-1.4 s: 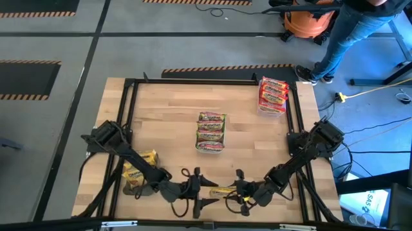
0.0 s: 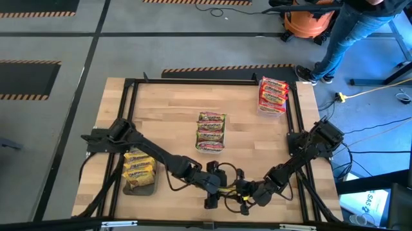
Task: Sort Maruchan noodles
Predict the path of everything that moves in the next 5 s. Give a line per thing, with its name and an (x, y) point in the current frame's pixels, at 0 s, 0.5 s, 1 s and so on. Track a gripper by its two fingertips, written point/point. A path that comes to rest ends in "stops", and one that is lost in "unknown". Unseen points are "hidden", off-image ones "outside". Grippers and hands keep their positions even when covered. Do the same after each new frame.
yellow Maruchan noodle packet: (225, 192) (225, 192) (218, 192) (209, 192) (178, 190) (153, 186) (138, 182) (140, 181) (139, 185) stops
robot's left gripper: (225, 183)/(225, 195) (223, 189)/(223, 196) (222, 190)/(222, 196) (207, 190)/(206, 196) (184, 193)/(184, 199) (144, 182)/(146, 188) (137, 180)/(139, 185) (144, 183)/(146, 188) (141, 180)/(143, 188) (144, 181)/(146, 190) (162, 164)/(164, 172)
robot's right gripper: (223, 196)/(223, 191) (224, 196)/(223, 191) (224, 199)/(223, 190) (234, 204)/(231, 188) (234, 202)/(233, 187) (233, 200)/(232, 185) (232, 198)/(231, 183) (232, 198)/(231, 184) (231, 198)/(231, 183) (231, 198)/(231, 184) (241, 177)/(241, 164)

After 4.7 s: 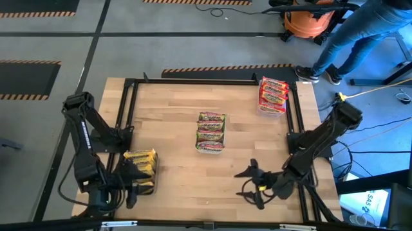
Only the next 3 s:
robot's left gripper: (152, 178)/(153, 187) (168, 157)/(170, 162) (176, 139)/(176, 139) (169, 128)/(169, 128) (165, 127)/(165, 127) stops
robot's right gripper: (234, 194)/(234, 179) (243, 167)/(243, 161) (248, 143)/(248, 143) (254, 132)/(254, 132) (257, 131)/(257, 131) stops

